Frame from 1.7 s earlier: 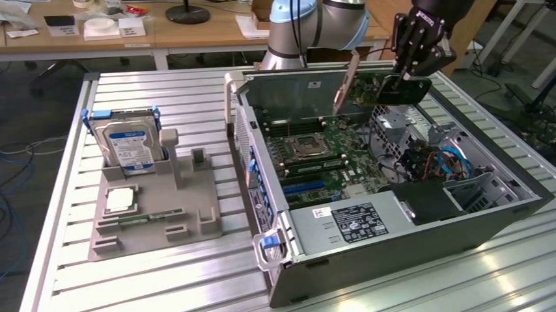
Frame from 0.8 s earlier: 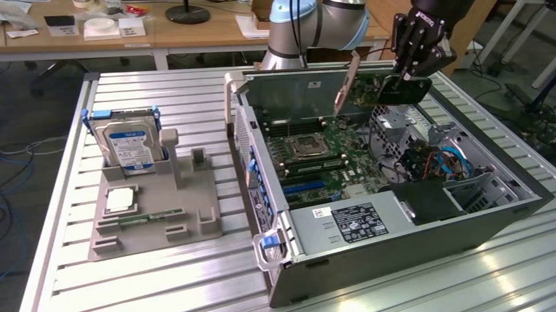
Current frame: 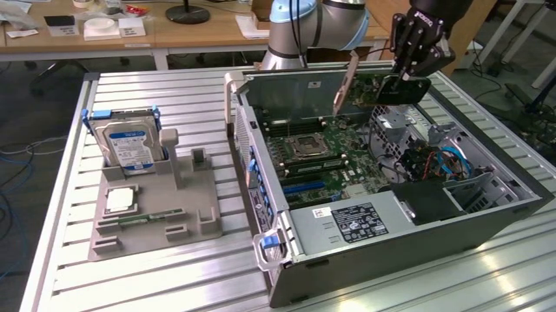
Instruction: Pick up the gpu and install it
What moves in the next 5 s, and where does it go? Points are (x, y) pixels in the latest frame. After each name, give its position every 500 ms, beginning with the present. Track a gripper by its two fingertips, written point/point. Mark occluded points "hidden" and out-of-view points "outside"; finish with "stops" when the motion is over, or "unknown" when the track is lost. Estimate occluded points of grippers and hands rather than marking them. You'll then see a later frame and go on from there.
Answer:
graphics card: (385, 86) (384, 86) (384, 87) (383, 87) (382, 88) (381, 88) (381, 89) (380, 90) (377, 92) (375, 94) (373, 96)
gripper: (393, 83)/(397, 89) (392, 83)/(397, 89) (391, 83)/(396, 89) (391, 83)/(396, 89) (389, 83)/(394, 89) (389, 84)/(394, 90) (389, 84)/(393, 91) (388, 85)/(392, 91) (384, 86)/(389, 92) (383, 88)/(387, 94) (382, 90)/(386, 96)

